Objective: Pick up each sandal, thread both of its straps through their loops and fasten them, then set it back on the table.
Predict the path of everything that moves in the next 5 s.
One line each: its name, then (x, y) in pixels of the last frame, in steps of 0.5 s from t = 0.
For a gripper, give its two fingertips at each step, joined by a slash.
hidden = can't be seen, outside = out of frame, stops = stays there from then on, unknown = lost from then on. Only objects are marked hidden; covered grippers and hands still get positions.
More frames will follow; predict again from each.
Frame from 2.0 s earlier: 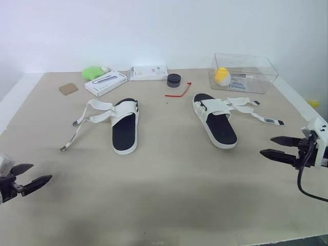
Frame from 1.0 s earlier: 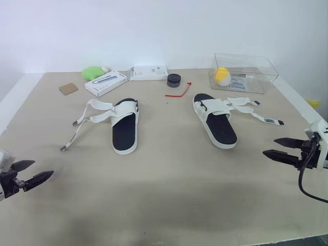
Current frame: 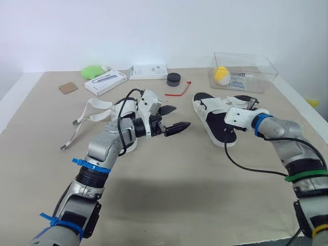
white and black sandal: (216, 119) (214, 122) (211, 126) (209, 129) (205, 144) (201, 158) (200, 166) (201, 165) (201, 165) stops
left gripper: (177, 108)/(191, 123) (163, 106)/(177, 121) (150, 104)/(163, 119) (137, 103)/(150, 116) (137, 113)/(148, 129) (137, 123)/(146, 142) (144, 138)/(150, 155) (160, 162)/(161, 169) (165, 171)/(165, 174) stops
right gripper: (234, 96)/(225, 107) (224, 103)/(218, 110) (213, 109)/(210, 113) (202, 115)/(202, 117) (199, 123)/(203, 132) (196, 131)/(204, 148) (197, 130)/(206, 149) (204, 115)/(210, 127) (198, 114)/(204, 125) (192, 112)/(197, 124) (191, 114)/(192, 116)

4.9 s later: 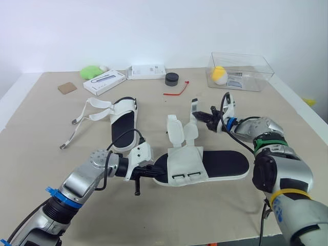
right gripper: (192, 113)/(193, 115) (188, 118)/(188, 120) (191, 143)/(194, 157) (198, 162)/(204, 187) (197, 184)/(198, 205) (190, 193)/(186, 206) (189, 172)/(187, 180) (188, 152)/(189, 153) (189, 158)/(190, 160) (189, 156)/(190, 158) (190, 161)/(190, 162)

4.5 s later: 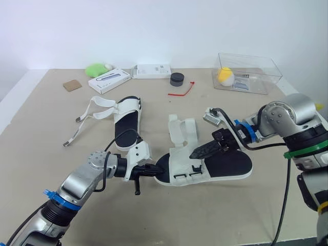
white and black sandal: (202, 163) (203, 166) (204, 168) (204, 170) (205, 170) (206, 170) (206, 170) (206, 170) (205, 169) (205, 167) (204, 166)
right gripper: (189, 156)/(190, 158) (190, 161)/(190, 162) (190, 165)/(191, 166) (191, 169)/(192, 171) (190, 171)/(190, 172) (191, 171)/(192, 172) (192, 168)/(193, 170) (193, 165)/(195, 166) (199, 171)/(203, 175) (206, 179)/(212, 188) (212, 187)/(222, 200)

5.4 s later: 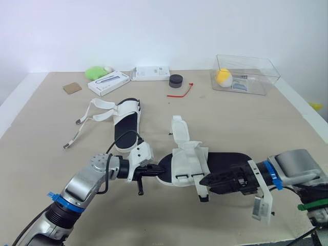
right gripper: (199, 182)/(209, 190) (198, 196)/(203, 201) (196, 209)/(197, 211) (187, 155)/(188, 159) (182, 123)/(183, 128) (185, 126)/(186, 130) (187, 128)/(188, 131) (189, 128)/(190, 131) (190, 132)/(191, 134) (198, 133)/(194, 140) (197, 126)/(191, 140)

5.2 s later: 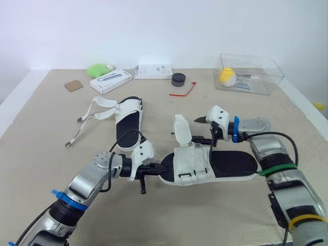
white and black sandal: (206, 164) (204, 163) (204, 163) (204, 163) (204, 163) (204, 163) (203, 163) (204, 165) (204, 165) (195, 158) (195, 156)
right gripper: (194, 121)/(189, 138) (182, 116)/(181, 134) (178, 120)/(178, 124) (175, 114)/(176, 117) (175, 122)/(179, 125) (178, 135)/(189, 140) (191, 82)/(185, 108) (180, 130)/(177, 147) (189, 180)/(187, 190) (165, 182)/(162, 187) (166, 171)/(165, 174)

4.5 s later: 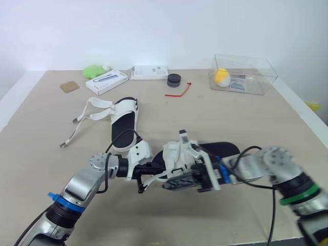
right gripper: (165, 182)/(162, 187) (166, 171)/(165, 174) (167, 159)/(167, 161) (168, 148)/(168, 150) (167, 139)/(168, 141) (166, 138)/(167, 139) (165, 141)/(166, 142) (164, 143)/(165, 145) (165, 141)/(166, 143) (166, 138)/(167, 140) (167, 154)/(168, 156)

